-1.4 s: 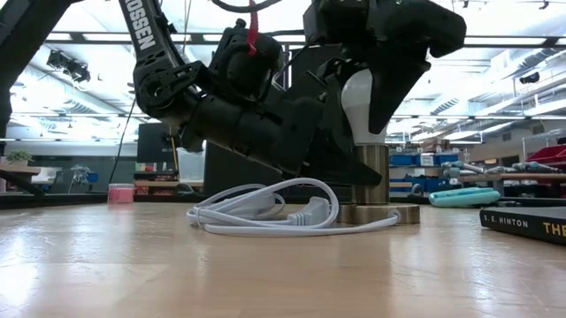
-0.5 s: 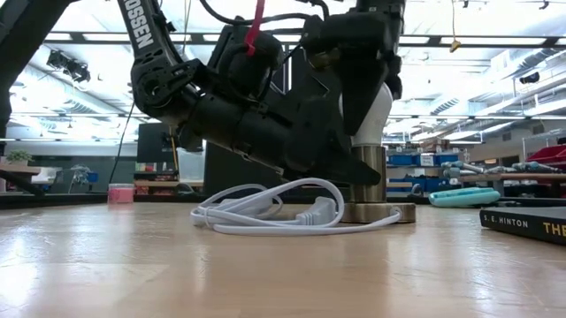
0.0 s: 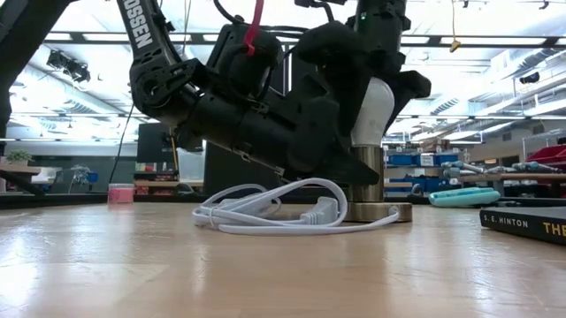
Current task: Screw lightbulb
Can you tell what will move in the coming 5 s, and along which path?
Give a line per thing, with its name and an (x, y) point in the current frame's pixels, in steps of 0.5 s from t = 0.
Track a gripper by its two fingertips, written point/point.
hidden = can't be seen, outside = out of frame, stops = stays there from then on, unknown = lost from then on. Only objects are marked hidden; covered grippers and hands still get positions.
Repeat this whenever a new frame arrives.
white lightbulb: (367, 111) (364, 113) (362, 115) (361, 115) (361, 115) (365, 110) (371, 104) stops
white coiled power cord: (282, 209) (284, 209) (285, 209) (285, 209) (285, 209) (279, 210) (271, 210) stops
robot's left gripper: (363, 190)/(375, 186) (363, 184)/(376, 180) (361, 186)/(374, 184) (362, 186)/(374, 184) (361, 188)/(374, 186) (369, 188)/(378, 187) (376, 188)/(381, 188) stops
robot's right gripper: (345, 136)/(374, 144) (338, 138)/(371, 146) (334, 133)/(368, 142) (329, 101)/(362, 114) (340, 42)/(345, 64) (431, 80)/(382, 86) (416, 126)/(364, 126) (403, 122)/(348, 121) (403, 120)/(343, 117) (398, 118)/(336, 112) (400, 125)/(337, 119)

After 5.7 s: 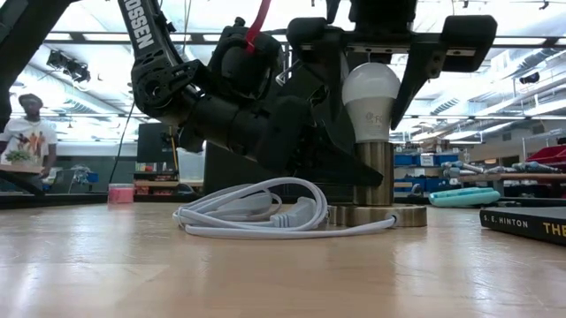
robot's left gripper: (376, 190)/(380, 189) (376, 190)/(380, 189) (378, 186)/(382, 184) (377, 186)/(382, 184) (377, 185)/(383, 182) (377, 181)/(385, 176) (377, 179)/(385, 174) (372, 185)/(381, 181) stops
robot's right gripper: (390, 127)/(337, 121) (390, 126)/(337, 120) (383, 125)/(337, 122) (372, 123)/(341, 124) (361, 120)/(353, 127) (350, 117)/(362, 132) (337, 107)/(348, 132) (338, 92)/(346, 116) (333, 93)/(342, 112) (346, 41)/(353, 58) (388, 32)/(381, 43)

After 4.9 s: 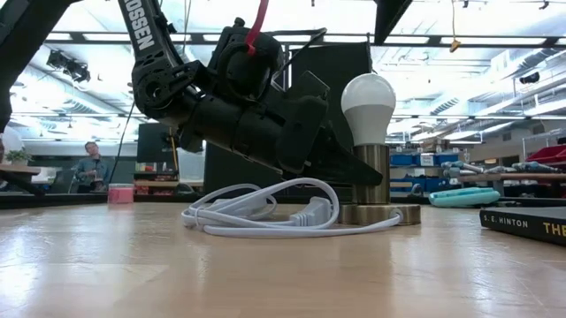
robot's right gripper: (381, 31)/(379, 44) (438, 96)/(420, 95) (465, 129)/(439, 125) (455, 129)/(434, 126) (446, 129)/(429, 126) (441, 130)/(423, 126) (439, 123)/(430, 113) (470, 147)/(470, 146) (416, 104)/(428, 109) (414, 112)/(426, 119) (414, 112)/(426, 119)

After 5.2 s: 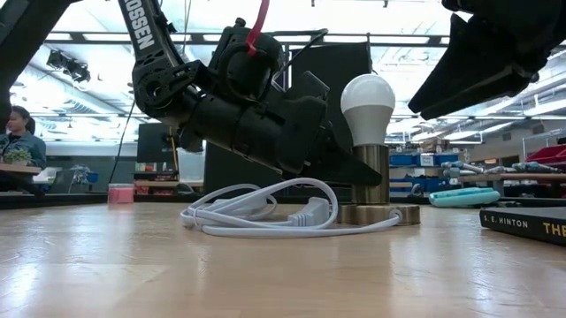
robot's right gripper: (412, 110)/(424, 117) (411, 116)/(422, 122) (397, 139)/(410, 140) (372, 130)/(384, 138) (376, 129)/(384, 140) (387, 143)/(398, 152) (368, 142)/(378, 151) (391, 114)/(392, 134) (369, 135)/(382, 143) (379, 123)/(385, 139) (373, 128)/(386, 138)

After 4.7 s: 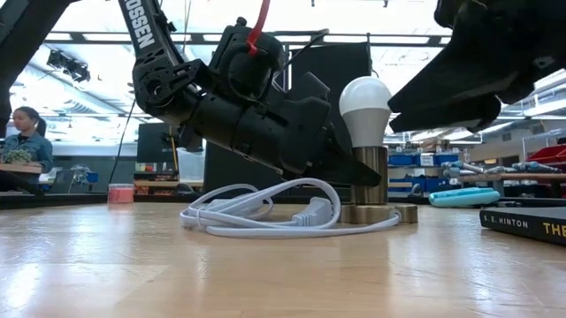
robot's right gripper: (390, 111)/(392, 129) (362, 130)/(375, 140) (396, 105)/(395, 126) (367, 133)/(379, 141) (400, 109)/(396, 128) (366, 131)/(378, 139) (395, 111)/(394, 130) (366, 131)/(378, 139) (379, 112)/(383, 130) (377, 126)/(387, 137) (397, 163)/(404, 162)

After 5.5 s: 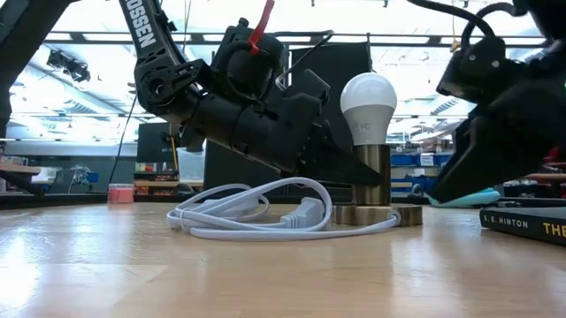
robot's right gripper: (433, 199)/(428, 194) (464, 143)/(435, 141) (470, 129)/(430, 122) (481, 136)/(438, 134) (459, 133)/(427, 131) (451, 147)/(425, 145) (444, 124)/(414, 126) (432, 118)/(395, 119) (396, 112)/(366, 117) (368, 122)/(333, 122) (380, 130)/(344, 129)

